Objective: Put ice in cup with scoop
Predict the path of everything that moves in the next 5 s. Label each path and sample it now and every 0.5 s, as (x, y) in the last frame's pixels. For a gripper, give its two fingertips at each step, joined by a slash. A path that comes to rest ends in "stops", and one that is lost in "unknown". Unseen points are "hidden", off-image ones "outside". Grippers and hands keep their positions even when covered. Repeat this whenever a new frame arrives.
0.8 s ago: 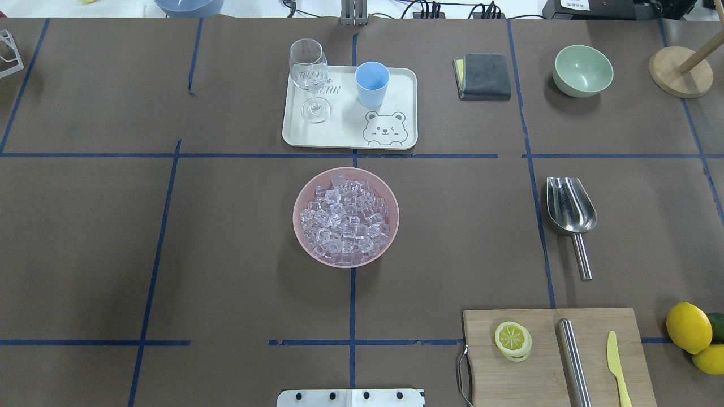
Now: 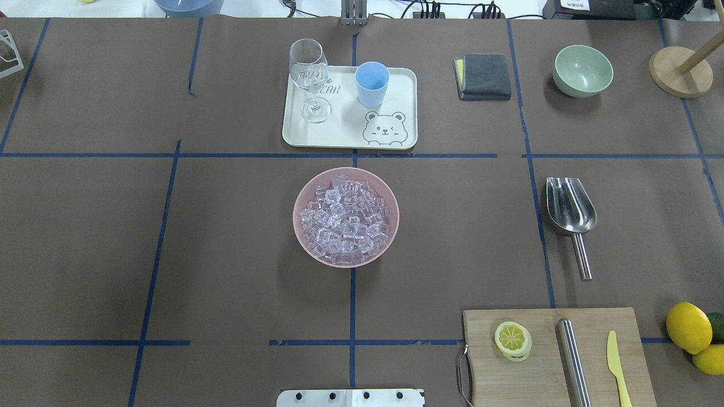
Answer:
robot's left gripper: outside outside (38, 120)/(56, 158) (111, 131)/(120, 172) (188, 134)/(196, 176) (231, 146)/(240, 188) (243, 155)/(251, 197) (245, 155)/(253, 197) (247, 153)/(255, 196) stops
robot's right gripper: outside outside outside (688, 140)/outside (623, 152)/(666, 156) (570, 185)/(615, 196) (553, 226)/(597, 237) (552, 243)/(596, 252) (557, 249)/(598, 255) (561, 253)/(592, 257) (569, 255)/(579, 257)

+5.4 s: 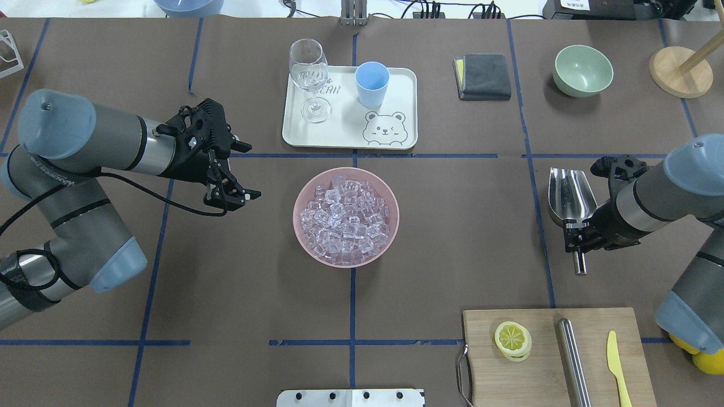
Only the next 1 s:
metal ice scoop: (574, 211) (567, 178) (561, 145)
robot's right gripper: (566, 249)/(576, 250) (557, 206)/(567, 207) (553, 183)/(563, 182)

